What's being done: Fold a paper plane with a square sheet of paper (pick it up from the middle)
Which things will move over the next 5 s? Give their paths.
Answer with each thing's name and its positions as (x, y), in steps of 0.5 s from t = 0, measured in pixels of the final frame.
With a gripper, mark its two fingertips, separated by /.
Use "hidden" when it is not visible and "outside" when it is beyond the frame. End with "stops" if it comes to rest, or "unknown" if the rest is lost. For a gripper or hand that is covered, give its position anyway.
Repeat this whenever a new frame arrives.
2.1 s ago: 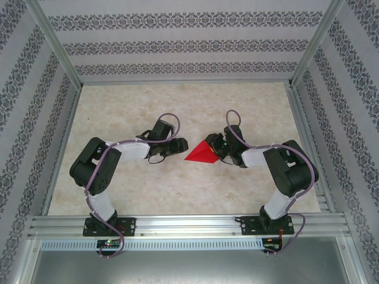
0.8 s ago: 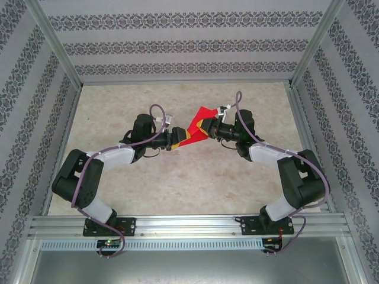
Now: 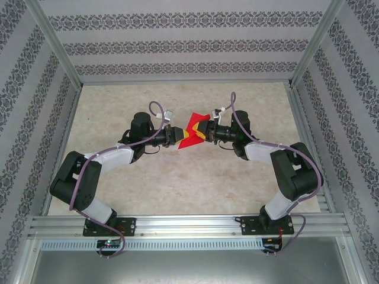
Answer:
red folded paper: (195, 130) (180, 127) (162, 131) (158, 138) (159, 142) (159, 143) (166, 145) (176, 147) (184, 149) stops
robot's left gripper: (188, 136)/(188, 135) (180, 135)/(180, 135) (152, 133)/(153, 134) (162, 145)/(172, 146) (137, 139)/(154, 134) (119, 150)/(137, 139) (124, 148)/(142, 138) (137, 147)/(152, 138) (152, 152)/(164, 142) (165, 158)/(175, 149) (176, 156)/(181, 149)
robot's right gripper: (193, 128)/(194, 131) (212, 125)/(219, 133) (221, 133)/(232, 141) (223, 136)/(235, 144) (186, 143)/(195, 146) (155, 145)/(162, 147) (166, 155)/(173, 154) (187, 155)/(196, 152) (184, 151)/(191, 153) (187, 150)/(193, 154) (189, 149)/(193, 153)

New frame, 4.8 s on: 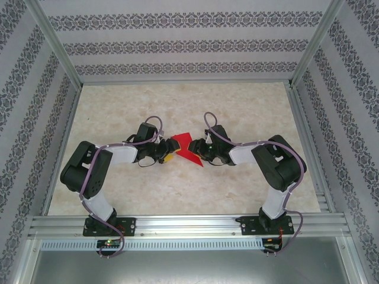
robot's left gripper: (173, 157)/(180, 149) (179, 153)/(183, 149) (185, 150)/(185, 149) (185, 150)/(185, 150) (185, 151)/(185, 150) (184, 150)/(185, 149) (176, 139)/(180, 134) (173, 147)/(177, 143) (178, 147)/(182, 144) (179, 148)/(182, 144) (181, 149)/(184, 147)
robot's right gripper: (188, 149)/(193, 153) (189, 149)/(194, 153) (192, 148)/(202, 149) (190, 159)/(198, 153) (189, 158)/(196, 153) (188, 154)/(191, 152) (191, 154)/(191, 154) (190, 151)/(190, 151) (187, 149)/(187, 149) (186, 154)/(186, 154) (186, 155)/(186, 155)

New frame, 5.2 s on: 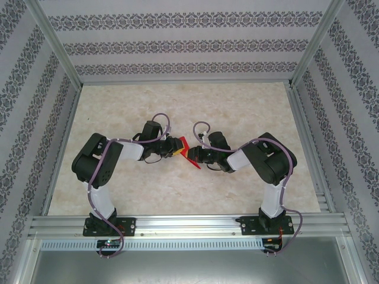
robot's right gripper: (185, 155)/(186, 155) (185, 155)/(187, 156) (188, 158)/(188, 158) (189, 159)/(189, 159) (188, 158)/(190, 159) (191, 161)/(193, 162) (191, 162)/(192, 162) (191, 162)/(192, 162) (193, 161)/(195, 162) (188, 160)/(190, 160) (191, 165)/(192, 165)

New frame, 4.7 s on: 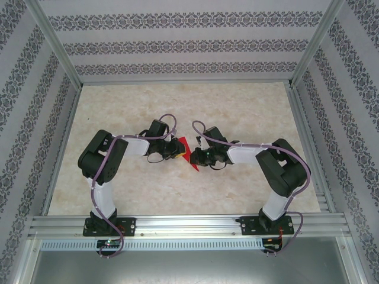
robot's right gripper: (189, 162)/(191, 163) (191, 164)/(192, 165) (191, 166)/(192, 166) (193, 168)/(194, 168) (196, 171)/(197, 171) (197, 167)/(198, 167) (188, 160)/(189, 160) stops

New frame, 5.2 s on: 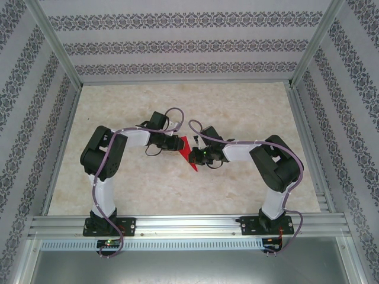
red folded paper: (185, 150) (185, 150) (185, 151) (186, 151) (186, 151) (190, 150) (195, 149) (202, 153) (203, 159) (202, 161) (201, 162)
robot's left gripper: (180, 147)/(183, 147) (175, 140)/(178, 139) (167, 135)/(172, 134) (156, 129)/(165, 126) (174, 152)/(185, 147) (175, 155)/(182, 152) (181, 151)/(182, 151) (197, 145)/(198, 145) (195, 158)/(195, 158) stops
robot's right gripper: (190, 162)/(190, 162) (190, 162)/(190, 162) (190, 162)/(192, 163) (194, 142)/(205, 145) (214, 143)/(228, 148) (214, 144)/(228, 149) (213, 144)/(227, 149) (208, 146)/(218, 149) (203, 154)/(210, 155) (201, 157)/(208, 158) (196, 163)/(205, 165)

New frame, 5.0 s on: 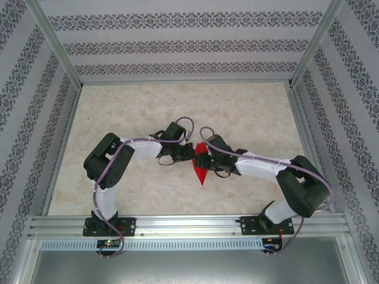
red folded paper: (201, 162) (201, 162) (203, 160) (205, 159) (206, 158) (205, 156) (204, 150) (199, 136) stops
robot's left gripper: (194, 158)/(195, 158) (194, 158)/(195, 158) (194, 158)/(195, 158) (177, 148)/(187, 145) (147, 143)/(165, 137) (145, 144)/(164, 138) (141, 145)/(160, 138) (137, 147)/(156, 139) (134, 146)/(153, 138) (114, 129)/(134, 121) (98, 141)/(119, 135)
robot's right gripper: (196, 163)/(205, 165) (197, 168)/(205, 170) (199, 168)/(205, 169) (207, 164)/(207, 164) (207, 163)/(208, 163) (204, 162)/(206, 162) (203, 157)/(203, 157) (198, 142)/(198, 142) (195, 141)/(198, 141) (221, 103)/(238, 109) (265, 126)/(286, 134)

